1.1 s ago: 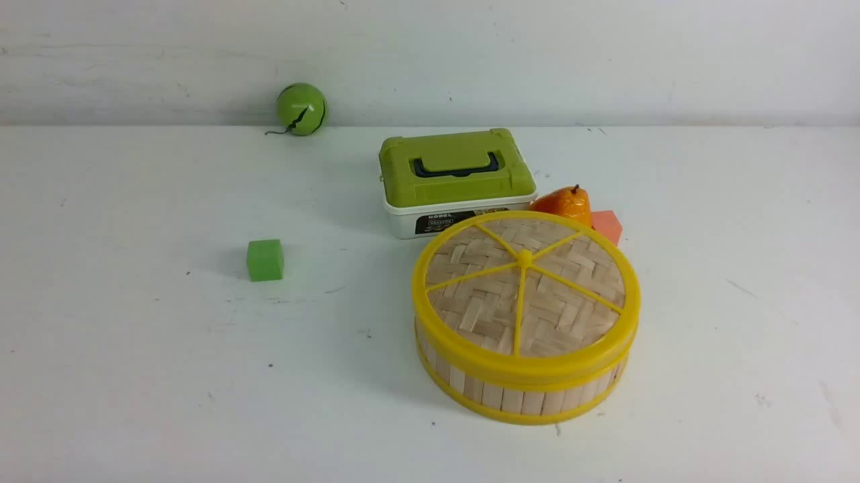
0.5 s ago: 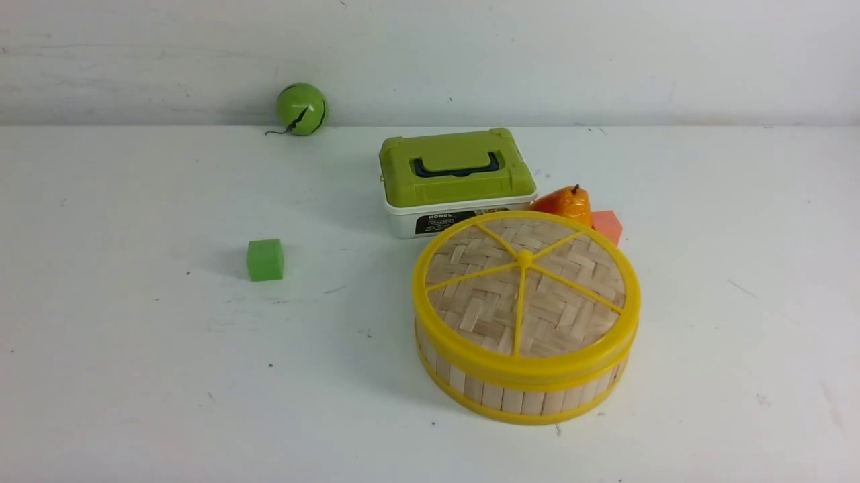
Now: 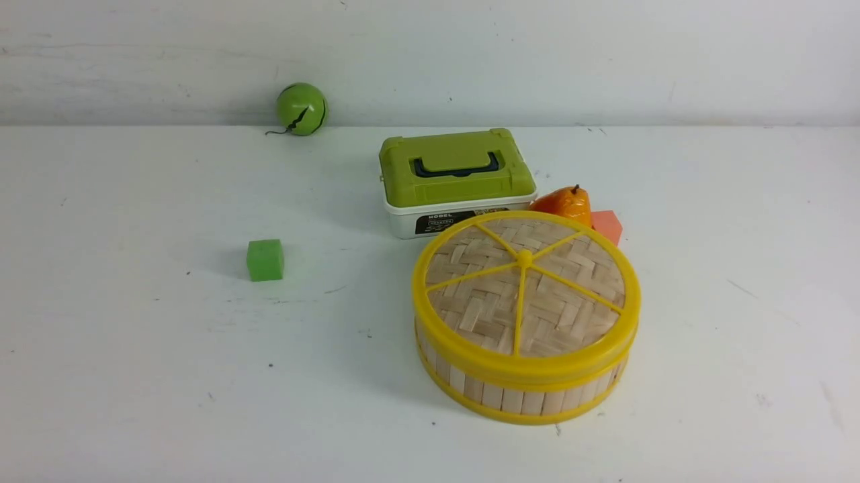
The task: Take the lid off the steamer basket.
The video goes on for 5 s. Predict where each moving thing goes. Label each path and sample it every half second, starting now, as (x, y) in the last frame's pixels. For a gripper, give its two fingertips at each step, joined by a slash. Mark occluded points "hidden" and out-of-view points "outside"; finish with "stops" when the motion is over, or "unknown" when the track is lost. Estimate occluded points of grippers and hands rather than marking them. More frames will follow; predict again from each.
woven steamer lid with yellow rim: (525, 295) (525, 295) (525, 295) (525, 295) (525, 295) (525, 295) (526, 295) (552, 282) (672, 219) (781, 266) (750, 329)
robot's right gripper: outside outside outside outside (821, 289)/(822, 287) (579, 259)/(587, 253) (493, 256)/(524, 239) (516, 259)/(542, 247) (566, 209)/(578, 203) (786, 210)/(801, 207) (749, 297)/(762, 295)

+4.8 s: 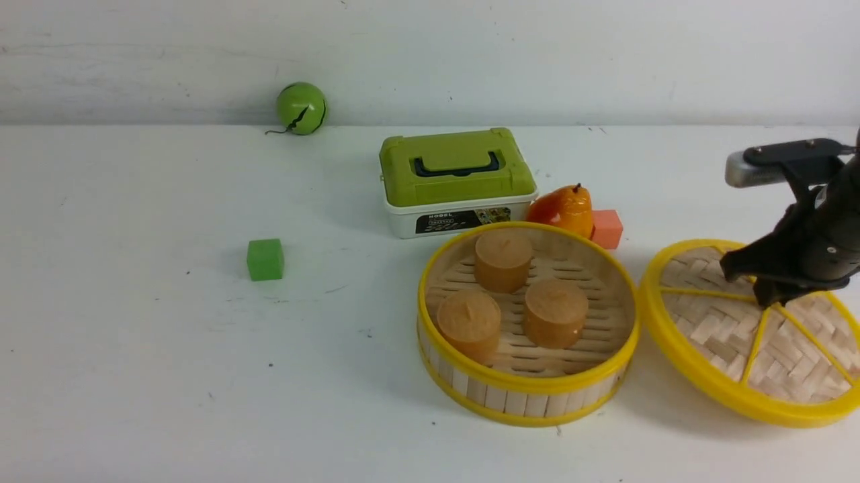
woven steamer lid with yellow rim: (759, 331) (735, 326) (757, 338) (746, 345) (739, 349) stops
robot's right gripper: (765, 286)/(779, 284) (744, 294)/(758, 293) (756, 299)/(770, 297) (736, 311)/(749, 310) (752, 255)/(797, 253) outside outside outside outside outside outside

